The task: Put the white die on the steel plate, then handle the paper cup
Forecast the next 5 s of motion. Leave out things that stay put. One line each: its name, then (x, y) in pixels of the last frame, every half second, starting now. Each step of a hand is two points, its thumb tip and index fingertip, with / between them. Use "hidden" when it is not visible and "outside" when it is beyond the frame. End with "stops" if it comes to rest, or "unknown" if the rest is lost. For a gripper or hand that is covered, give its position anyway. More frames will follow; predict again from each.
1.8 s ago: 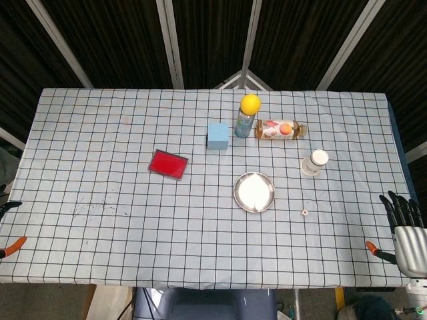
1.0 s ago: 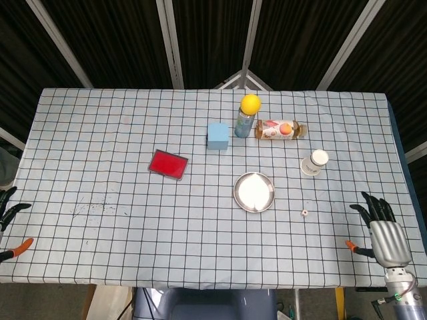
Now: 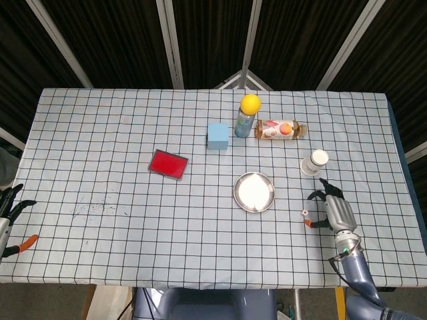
small white die: (304, 213) (304, 213) (304, 213) (304, 213) (304, 213) (305, 212) (305, 211) (305, 211) (305, 212) (308, 208) (308, 193)
right robot hand: (305, 221)/(308, 199) (304, 220)/(308, 204) (304, 219)/(308, 208) (303, 218)/(307, 208) (302, 216)/(306, 207) (304, 215)/(309, 209) (304, 214)/(310, 211) (303, 215)/(307, 207) (303, 215)/(307, 208) (306, 211)/(310, 204) (306, 196)/(310, 189)

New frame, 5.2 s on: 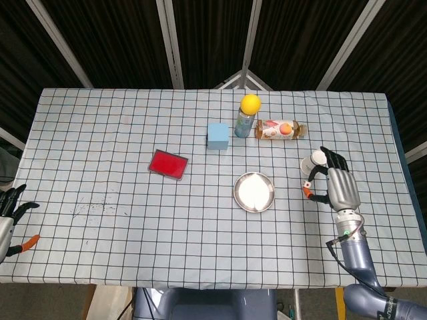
small white die: (307, 185) (267, 184) (259, 190) (257, 191) stops
right robot hand: (304, 188)/(310, 181) (265, 188)/(269, 181) (259, 193)/(261, 186) (256, 194)/(258, 187) (256, 200)/(256, 181) (268, 177)/(270, 151) (306, 170)/(317, 129) (312, 172)/(320, 133) (314, 172)/(317, 144) (313, 170)/(316, 143) (316, 170)/(319, 146)

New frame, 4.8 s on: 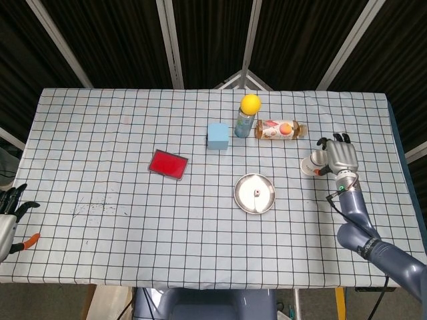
white paper cup: (314, 163) (314, 163) (314, 163) (314, 163) (314, 163) (307, 163) (283, 172) (263, 184) (255, 190) (248, 188) (257, 191)
right robot hand: (315, 171)/(318, 145) (318, 170)/(320, 147) (317, 169)/(319, 148) (316, 169)/(318, 148) (315, 168)/(318, 149) (309, 168)/(311, 149) (285, 179)/(286, 158) (266, 191)/(265, 170) (258, 197)/(256, 177) (251, 195)/(250, 175) (260, 198)/(258, 178)

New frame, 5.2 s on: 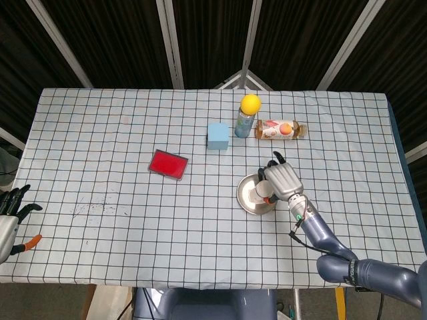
round steel plate: (257, 194) (250, 206) (251, 191) (248, 193) (245, 196) (245, 194) (244, 196) (240, 200) stops
white paper cup: (261, 192) (246, 203) (258, 185) (254, 203) (241, 199) (243, 194) (247, 197) (242, 202) (243, 190) (277, 174) (290, 173)
right robot hand: (264, 199)/(261, 179) (250, 210)/(245, 191) (262, 193)/(260, 173) (260, 213)/(256, 193) (247, 209)/(243, 191) (251, 202)/(246, 184) (256, 205)/(250, 188) (251, 210)/(246, 192) (252, 199)/(248, 181) (286, 183)/(280, 165) (298, 183)/(291, 160)

